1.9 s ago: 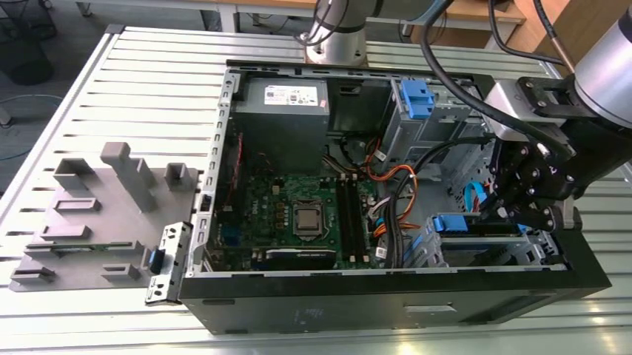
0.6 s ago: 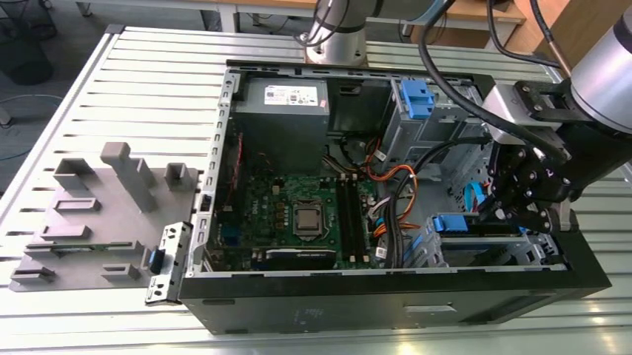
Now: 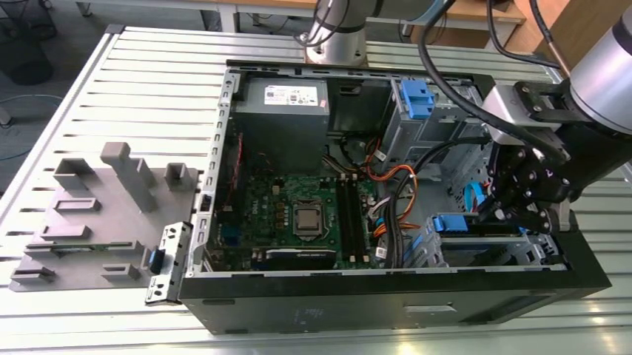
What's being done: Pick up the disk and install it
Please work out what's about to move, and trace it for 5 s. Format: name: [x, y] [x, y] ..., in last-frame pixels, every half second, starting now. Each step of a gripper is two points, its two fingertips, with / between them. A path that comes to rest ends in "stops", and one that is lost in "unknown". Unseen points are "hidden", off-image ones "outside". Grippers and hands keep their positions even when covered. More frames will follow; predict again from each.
gripper: [487, 214]/[489, 218] [487, 215]/[488, 219] [486, 215]/[488, 220] [486, 215]/[488, 220] [485, 212]/[489, 223] [485, 212]/[489, 223] [488, 209]/[492, 219] [492, 205]/[496, 216] [494, 205]/[498, 216] stops

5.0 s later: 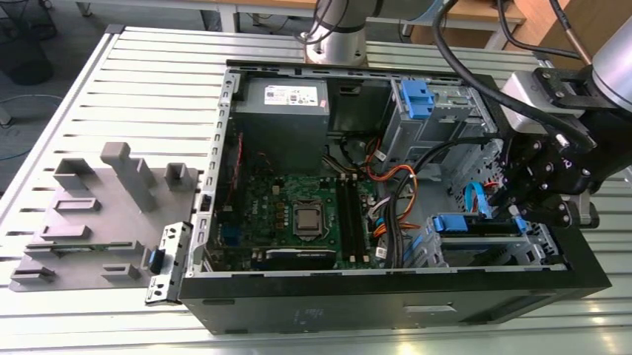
gripper: [498, 205]/[502, 216] [501, 205]/[505, 216] [502, 205]/[506, 216] [502, 205]/[506, 216] [503, 204]/[507, 215] [504, 203]/[509, 213] [503, 200]/[508, 211] [500, 194]/[504, 204] [497, 188]/[502, 198] stops

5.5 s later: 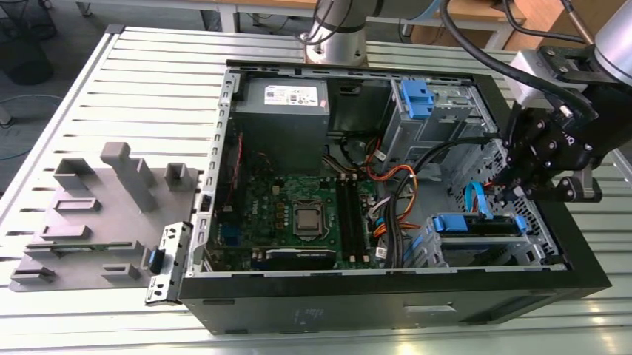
gripper: [502, 186]/[506, 197] [500, 181]/[508, 201] [504, 182]/[512, 201] [509, 182]/[518, 202] [514, 183]/[523, 202] [518, 184]/[526, 203] [517, 185]/[525, 204] [516, 185]/[525, 204] [516, 185]/[525, 203] [519, 191]/[522, 197] [519, 192]/[521, 196]

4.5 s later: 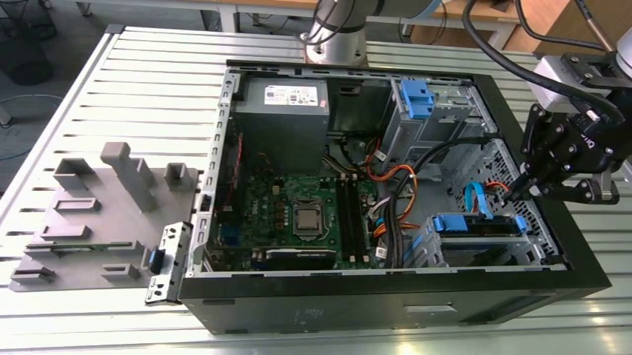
gripper: [519, 191]/[522, 197] [519, 192]/[521, 196] [516, 192]/[518, 196] [510, 192]/[512, 197] [510, 195]/[512, 200] [512, 200]/[514, 205] [514, 206]/[516, 211] [516, 210]/[518, 215] [516, 212]/[518, 217] stops

